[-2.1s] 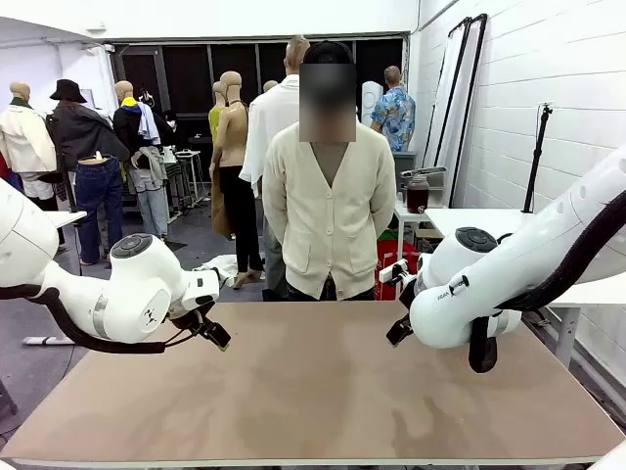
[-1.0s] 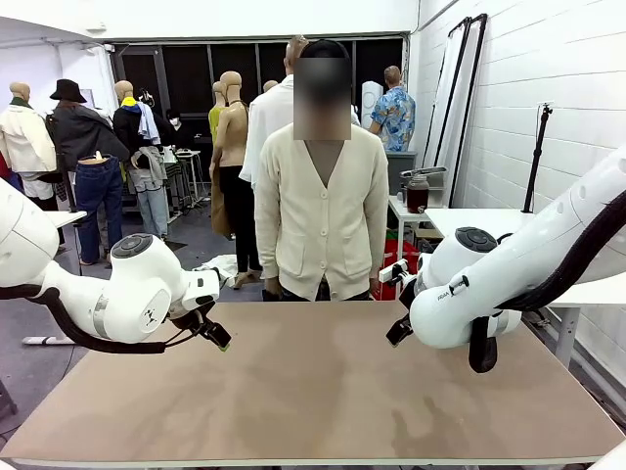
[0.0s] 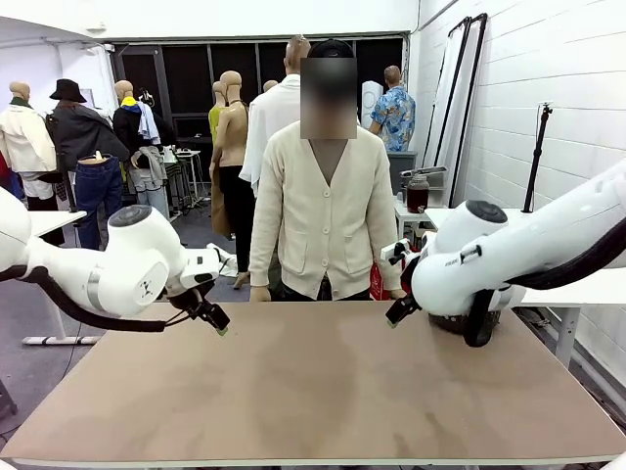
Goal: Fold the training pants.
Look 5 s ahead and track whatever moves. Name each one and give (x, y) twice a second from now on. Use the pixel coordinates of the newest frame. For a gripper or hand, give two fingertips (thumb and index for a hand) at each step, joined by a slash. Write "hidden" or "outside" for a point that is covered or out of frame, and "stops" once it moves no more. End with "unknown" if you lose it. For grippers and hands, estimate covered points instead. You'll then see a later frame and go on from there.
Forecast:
gray training pants: (467, 286) (467, 286) (467, 286) (467, 286) (467, 286) (467, 286) (467, 258) (464, 200) (454, 157) (436, 134) (379, 158)
hand on the left: (268, 305)/(260, 314) (283, 305)/(275, 315) (296, 307)/(288, 316) (331, 268)/(330, 277) (409, 249)/(414, 256) (468, 262)/(477, 266) (473, 220)/(480, 224) (454, 108)/(458, 111) (404, 15)/(408, 10) outside outside
robot's left gripper: (223, 329)/(197, 313) (218, 292)/(191, 277) (210, 281)/(182, 266) (209, 276)/(182, 261) stops
robot's right gripper: (417, 306)/(392, 321) (424, 270)/(401, 286) (421, 255)/(398, 271) stops

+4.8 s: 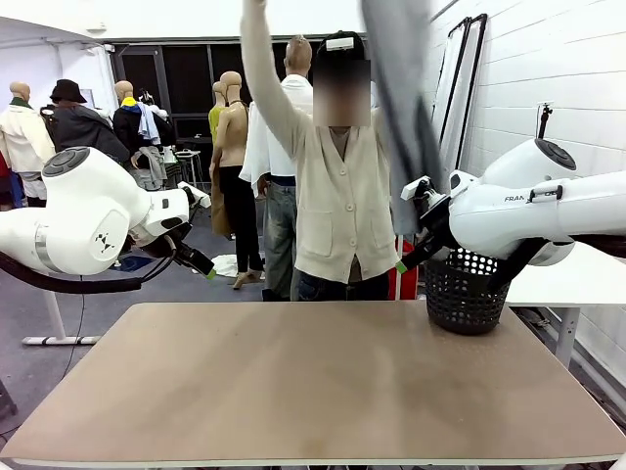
gray training pants: (404, 122) (343, 212) (336, 265) (340, 287) (341, 298) (327, 284) (320, 261) (322, 236) (324, 197) (323, 155) (321, 172)
hand on the left: outside (257, 70)/(254, 64) (260, 159)/(257, 165) (268, 213)/(267, 225) (278, 251)/(279, 261) (285, 254)/(283, 264) (275, 224)/(275, 236) (257, 158)/(260, 173) (248, 75)/(251, 90) (245, 3)/(245, 26) (257, 36)/(247, 61)
hand on the right: outside (312, 180)/(306, 192) (354, 197)/(352, 213) (365, 241)/(370, 252) (360, 263)/(364, 272) (354, 265)/(358, 275) (361, 228)/(362, 240) (373, 155)/(370, 170) (388, 71)/(383, 87) (397, 3)/(395, 23) (392, 41)/(396, 63)

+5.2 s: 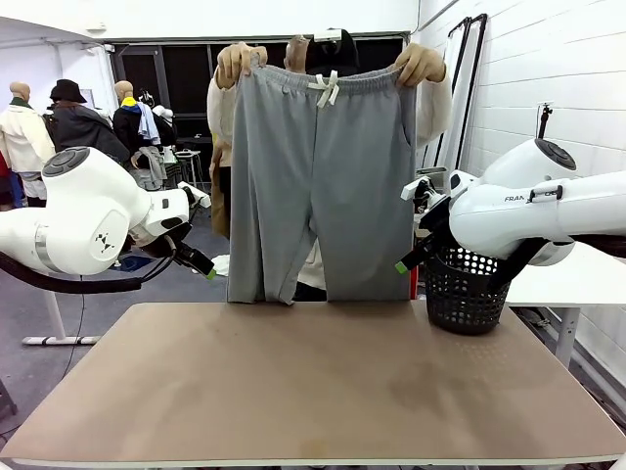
gray training pants: (322, 182) (323, 203) (316, 207) (324, 220) (334, 224) (336, 224) (336, 221) (338, 217) (339, 215) (327, 215) (318, 208)
hand on the left: (264, 59)/(247, 73) (244, 101)/(236, 118) (241, 106)/(241, 115) (285, 124)/(288, 123) (320, 136)/(313, 144) (327, 142)/(322, 151) (312, 144)/(314, 150) (314, 140)/(317, 146) (297, 137)/(294, 141) (304, 129)/(304, 136) (320, 113)/(328, 123)
hand on the right: (395, 65)/(399, 82) (399, 104)/(402, 119) (378, 105)/(380, 121) (354, 122)/(356, 138) (343, 135)/(343, 145) (347, 135)/(343, 145) (356, 135)/(353, 144) (364, 127)/(360, 137) (360, 126)/(355, 139) (347, 126)/(342, 141) (336, 158)/(337, 172)

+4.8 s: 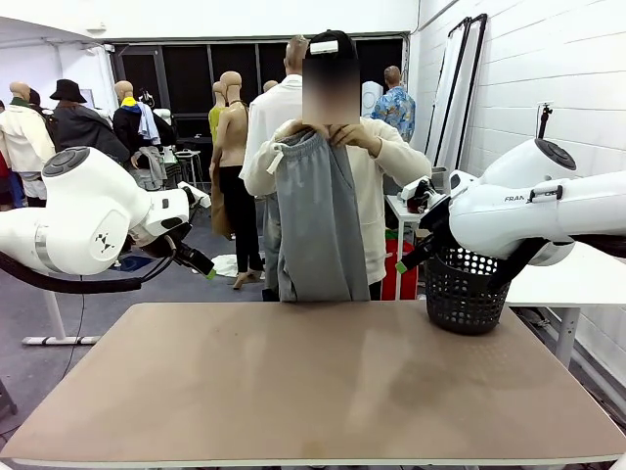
gray training pants: (319, 216) (317, 195) (302, 183) (303, 181) (304, 190) (308, 208) (308, 217) (306, 225) (299, 221) (303, 220) (306, 219)
hand on the left: (317, 128)/(327, 137) (326, 89)/(330, 101) (313, 59)/(309, 75) (314, 54)/(308, 69) (312, 73)/(310, 88) (305, 115)/(307, 129) (292, 137)/(290, 152) (304, 149)/(301, 163) (317, 141)/(318, 156) (322, 138)/(319, 152) (327, 136)/(319, 148)
hand on the right: (334, 128)/(331, 143) (339, 202)/(347, 215) (347, 267)/(343, 280) (350, 270)/(346, 285) (342, 210)/(338, 222) (329, 119)/(325, 128) (321, 133)/(313, 143) (317, 146)/(306, 156) (358, 173)/(358, 165) (377, 214)/(379, 214) (396, 255)/(400, 262)

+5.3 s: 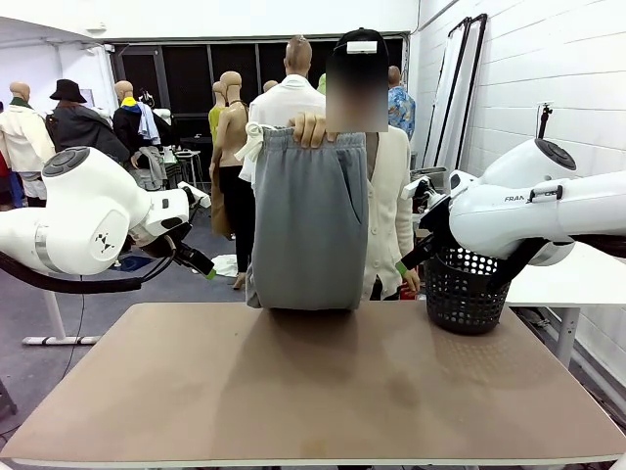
hand on the left: (331, 134)/(320, 146) (337, 142)/(324, 154) (334, 149)/(323, 160) (335, 150)/(324, 161) (336, 151)/(325, 162) stops
hand on the right: (407, 279)/(413, 291) (401, 281)/(407, 293) (395, 283)/(402, 296) stops
robot's left gripper: (211, 275)/(184, 261) (212, 275)/(184, 261) (209, 278)/(186, 259) (192, 290)/(184, 266) (188, 292)/(188, 264) (190, 291)/(190, 263) (196, 288)/(204, 260) (212, 288)/(221, 264) (212, 288)/(221, 263) (225, 282)/(233, 258) (238, 275)/(244, 250)
robot's right gripper: (422, 252)/(399, 268) (422, 252)/(399, 268) (417, 251)/(398, 270) (412, 252)/(401, 278) (410, 256)/(402, 283) (409, 255)/(402, 282) (396, 254)/(392, 280) (388, 248)/(384, 273) (389, 251)/(384, 275) (380, 249)/(376, 273) (376, 240)/(371, 264)

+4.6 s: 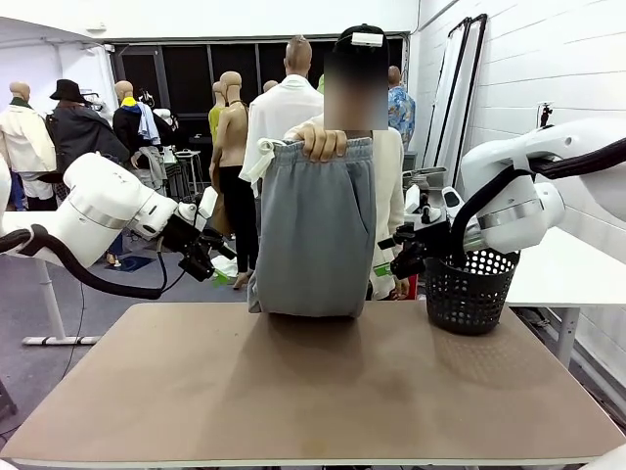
robot's left gripper: (227, 281)/(235, 257) (241, 273)/(246, 248) (252, 260)/(255, 235) (260, 251)/(263, 227) (261, 248)/(263, 225) (265, 245)/(267, 222) (274, 227)/(274, 205) (282, 220)/(280, 200) (286, 214)/(286, 195) (288, 207)/(289, 188) (291, 204)/(292, 185)
robot's right gripper: (379, 248)/(375, 271) (375, 238)/(371, 263) (370, 236)/(368, 259) (365, 228)/(365, 251) (364, 225)/(364, 249) (361, 218)/(361, 241) (352, 203)/(351, 226) (345, 198)/(347, 218) (344, 193)/(346, 213) (343, 189)/(346, 209) (341, 182)/(343, 201)

